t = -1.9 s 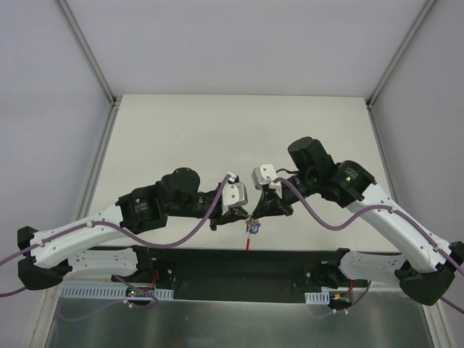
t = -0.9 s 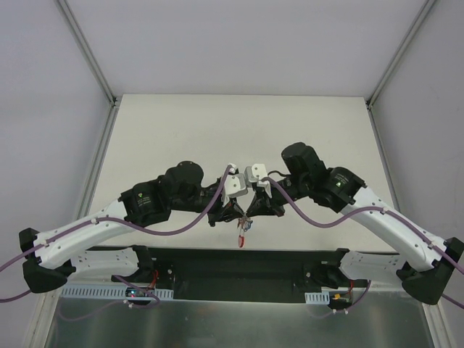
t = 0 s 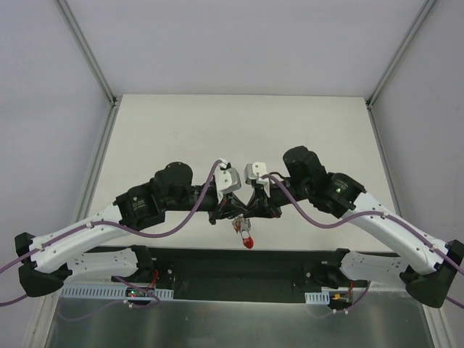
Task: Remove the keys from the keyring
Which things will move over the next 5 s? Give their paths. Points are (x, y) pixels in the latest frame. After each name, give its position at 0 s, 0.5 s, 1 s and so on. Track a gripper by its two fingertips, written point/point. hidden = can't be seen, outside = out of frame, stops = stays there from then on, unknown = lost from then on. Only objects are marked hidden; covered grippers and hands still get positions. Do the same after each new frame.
red-handled keyring with tagged keys: (243, 228) (245, 219) (245, 210) (243, 208) (245, 207) (239, 204) (243, 204) (247, 206) (248, 202) (250, 199) (252, 196)
robot's left gripper: (248, 207)/(248, 207) (252, 199)/(252, 199) (250, 193)/(250, 193) (249, 189)/(249, 189) (249, 188)/(249, 188) (248, 186)/(248, 186) (249, 185)/(249, 185) (250, 185)/(250, 185) (250, 184)/(250, 184) (249, 183)/(249, 183) (247, 181)/(247, 181)
robot's right gripper: (242, 216)/(242, 214) (245, 215)/(245, 203) (258, 220)/(258, 198) (260, 209)/(263, 193) (245, 197)/(248, 190) (243, 192)/(244, 189) (252, 195)/(255, 188) (244, 196)/(247, 189) (245, 190)/(245, 190) (253, 190)/(253, 190) (254, 189)/(254, 189)

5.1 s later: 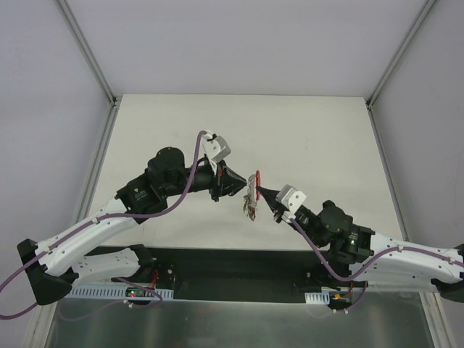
red-handled keyring with tagged keys: (252, 196) (252, 196) (251, 198) (247, 199) (241, 197) (242, 194) (241, 193) (247, 187) (255, 184) (255, 187) (253, 189)
robot's right gripper: (257, 187)/(257, 187) (258, 191)/(259, 190) (250, 194)/(253, 189) (246, 191)/(250, 186) (243, 187)/(243, 187) (241, 187)/(241, 187) (242, 187)/(242, 187) (247, 180)/(247, 180) (256, 177)/(256, 177) (257, 177)/(257, 177) (253, 180)/(253, 180)

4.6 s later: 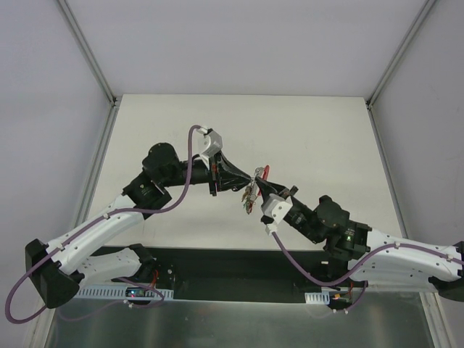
robot's left gripper: (250, 177)/(250, 177) (248, 183)/(248, 183) (251, 184)/(251, 184) (248, 182)/(248, 182) (248, 180)/(248, 180) (250, 183)/(250, 183) (252, 183)/(252, 183) (255, 185)/(255, 185) stops
robot's right gripper: (256, 178)/(256, 178) (253, 180)/(253, 180) (254, 179)/(254, 179) (255, 178)/(255, 178) (259, 177)/(259, 177) (257, 177)/(257, 177) (260, 174)/(260, 174) (264, 175)/(264, 175) (268, 178)/(268, 178) stops

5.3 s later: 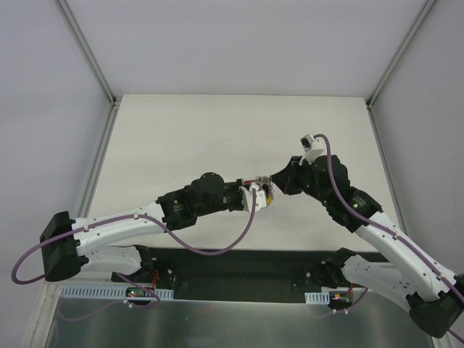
red-handled keyring with tagged keys: (262, 188) (267, 185) (269, 182) (270, 184) (272, 182) (272, 179) stops
robot's left gripper: (256, 189)/(256, 189) (249, 191)/(250, 193) (263, 194)/(264, 201) (267, 186)/(269, 193) (270, 182)/(272, 188) (272, 178)/(274, 185) (273, 171)/(275, 178) (270, 173)/(273, 179) (270, 169)/(272, 175) (272, 172)/(274, 179) (275, 174)/(277, 181)
robot's right gripper: (271, 176)/(271, 176) (276, 170)/(276, 170) (277, 170)/(277, 170) (277, 169)/(277, 169) (277, 168)/(277, 168) (277, 166)/(277, 166) stops

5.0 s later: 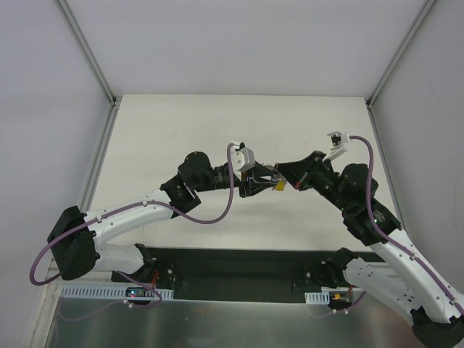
robot's left gripper: (275, 174)/(277, 181) (277, 175)/(277, 175) (274, 173)/(275, 174) (271, 175)/(274, 189) (271, 173)/(276, 188) (267, 164)/(274, 177) (271, 168)/(271, 168) (270, 173)/(270, 173) (269, 177)/(269, 177) (271, 176)/(271, 176) (272, 181)/(272, 181)

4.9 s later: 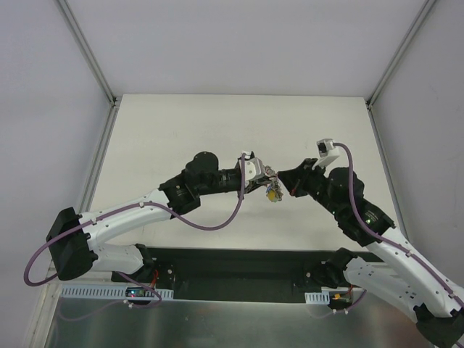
red-handled keyring with tagged keys: (271, 183) (273, 188) (272, 189) (271, 190) (270, 191) (269, 194) (267, 196) (264, 191) (265, 193) (267, 193) (272, 198)
robot's left gripper: (272, 180)/(272, 180) (271, 187)/(271, 187) (271, 187)/(271, 187) (271, 185)/(271, 185) (271, 191)/(271, 191) (270, 194)/(270, 194) (264, 195)/(264, 195) (261, 192)/(261, 192) (262, 192)/(262, 192) (266, 191)/(266, 191) (270, 191)/(270, 191)
robot's right gripper: (278, 172)/(278, 172) (277, 176)/(277, 176) (277, 178)/(277, 178) (277, 177)/(277, 177) (274, 179)/(274, 179) (274, 180)/(274, 180) (274, 184)/(274, 184) stops

